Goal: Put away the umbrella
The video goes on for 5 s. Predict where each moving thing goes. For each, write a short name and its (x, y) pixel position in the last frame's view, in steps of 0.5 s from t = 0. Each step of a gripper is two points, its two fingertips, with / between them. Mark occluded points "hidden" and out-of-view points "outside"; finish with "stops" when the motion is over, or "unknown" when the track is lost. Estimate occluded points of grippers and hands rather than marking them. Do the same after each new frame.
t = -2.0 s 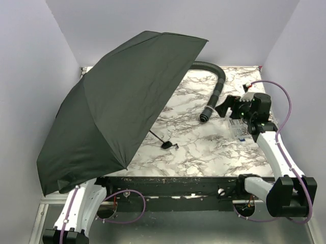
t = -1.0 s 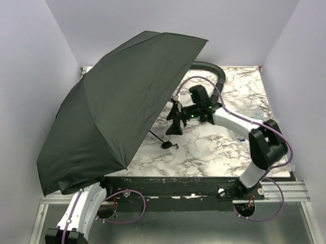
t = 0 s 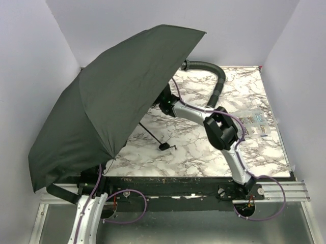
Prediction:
dark green umbrella: (110, 102) (106, 79) (140, 94) (156, 102) (162, 102) (165, 97) (172, 96) (185, 99) (186, 100) (189, 105) (189, 108)
robot's left gripper: (119, 134)/(128, 129) (119, 114)/(126, 115) (135, 82)/(136, 93) (147, 81)/(147, 81) (154, 77)/(155, 77) (154, 81)/(162, 85) (162, 78)/(168, 82) (170, 74)/(170, 74) (172, 74)/(176, 75) (161, 77)/(169, 83) (177, 78)/(177, 78)
robot's right gripper: (122, 118)/(122, 117) (135, 99)/(135, 99) (147, 110)/(147, 109) (150, 112)/(149, 112) (153, 108)/(152, 99) (160, 104)/(159, 103) (166, 109)/(165, 108) (168, 104)/(165, 95) (164, 99)/(164, 98) (167, 107)/(166, 106) (169, 107)/(166, 104)

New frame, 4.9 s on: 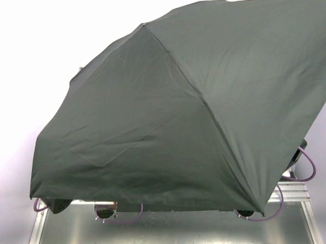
dark green umbrella: (190, 109) (184, 99) (178, 88) (181, 91) (184, 94) (180, 87) (181, 93) (185, 94) (183, 89) (182, 90) (183, 95)
robot's left gripper: (177, 78)/(177, 78) (165, 65)/(166, 65) (161, 74)/(172, 76) (170, 71)/(170, 71) (173, 66)/(174, 66) (175, 69)/(179, 70) (168, 70)/(172, 77) (177, 71)/(178, 71) (170, 66)/(171, 66) (174, 68)/(175, 68) (157, 70)/(166, 71)
robot's right gripper: (169, 107)/(166, 105) (165, 97)/(166, 91) (165, 99)/(165, 98) (168, 106)/(167, 105) (168, 98)/(168, 89) (166, 95)/(166, 94) (169, 105)/(168, 105) (170, 104)/(166, 99) (167, 97)/(168, 88) (164, 92)/(165, 91) (165, 99)/(164, 99)

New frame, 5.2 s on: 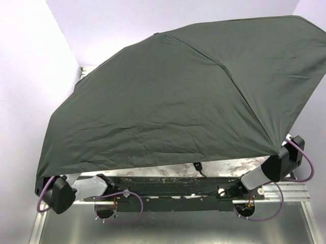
dark green umbrella: (183, 97) (183, 100) (183, 100) (183, 95) (179, 92) (167, 86) (156, 80) (158, 79) (170, 86) (168, 87) (167, 89)
robot's left gripper: (160, 65)/(166, 67) (165, 55)/(167, 57) (161, 50)/(162, 50) (166, 50)/(166, 50) (167, 55)/(167, 55) (165, 73)/(166, 72) (140, 59)/(140, 59) (143, 54)/(143, 53) (178, 88)/(179, 87) (171, 89)/(172, 88) (171, 87)/(171, 87)
robot's right gripper: (166, 101)/(165, 100) (167, 101)/(166, 100) (167, 101)/(166, 100) (166, 97)/(166, 97) (169, 93)/(169, 92) (171, 98)/(172, 96) (180, 120)/(181, 115) (177, 110)/(177, 109) (172, 101)/(173, 100) (175, 111)/(177, 105) (176, 108)/(176, 108)

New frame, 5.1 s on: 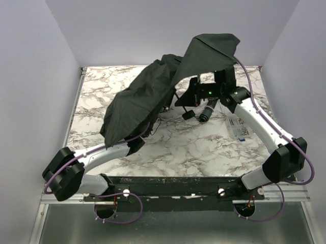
dark green umbrella: (167, 89) (175, 89) (196, 72) (216, 83) (215, 96) (210, 98) (209, 91) (207, 91) (208, 94) (214, 108) (212, 118)
robot's left gripper: (173, 89)/(174, 89) (177, 100)/(182, 98) (175, 156)/(180, 166) (133, 147)/(134, 171) (143, 124)/(155, 143) (147, 122)/(155, 137) (149, 133)/(154, 155) (157, 141)/(158, 159) (156, 137)/(159, 154) (140, 121)/(149, 137) (150, 105)/(158, 123)
robot's right gripper: (175, 104)/(175, 104) (177, 104)/(177, 104) (190, 82)/(190, 82) (216, 89)/(217, 88) (211, 95)/(211, 95) (211, 92)/(211, 91) (210, 86)/(210, 85) (209, 82)/(210, 80) (209, 86)/(209, 85) (205, 100)/(205, 98) (198, 111)/(198, 110)

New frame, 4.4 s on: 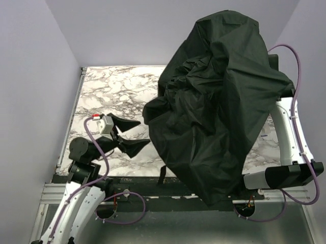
dark green umbrella: (215, 107) (212, 116) (209, 124) (206, 127) (205, 125) (201, 125) (198, 125) (195, 125) (194, 125) (195, 118) (198, 109)
robot's left gripper: (141, 122)/(150, 139) (147, 106)/(155, 123) (157, 104)/(163, 126) (172, 100)/(176, 120) (183, 106)/(183, 107) (192, 98)/(192, 101) (183, 95)/(187, 108) (174, 84)/(180, 104) (145, 94)/(156, 116) (140, 131)/(146, 156) (148, 145)/(149, 163)
robot's right gripper: (206, 96)/(206, 95) (199, 109)/(199, 108) (197, 111)/(197, 110) (194, 117)/(194, 116) (193, 119)/(193, 118) (189, 120)/(189, 119) (187, 121)/(186, 121) (187, 122)/(186, 122) (187, 123)/(187, 122) (189, 114)/(189, 113) (192, 105)/(191, 104)

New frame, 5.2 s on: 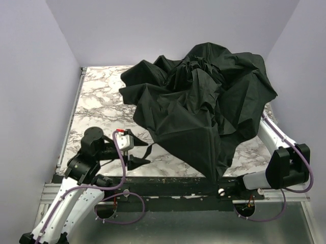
dark green umbrella: (200, 106) (199, 100) (199, 98) (200, 101) (201, 102) (202, 102) (204, 102) (211, 97) (209, 78) (203, 58) (197, 49)
robot's left gripper: (149, 146)/(151, 161) (146, 145)/(149, 161) (145, 147)/(148, 163) (123, 137)/(133, 156) (132, 148)/(139, 170) (143, 154)/(144, 156) (141, 149)/(141, 150) (134, 141)/(134, 141) (128, 133)/(128, 133) (127, 118)/(128, 119) (120, 107)/(120, 108)
robot's right gripper: (193, 103)/(193, 102) (193, 103)/(192, 102) (193, 103)/(192, 102) (194, 104)/(194, 103) (195, 104)/(194, 103) (195, 104)/(194, 103) (197, 105)/(196, 104) (200, 100)/(199, 99) (198, 75)/(197, 74) (193, 49)/(193, 48) (188, 45)/(188, 44)

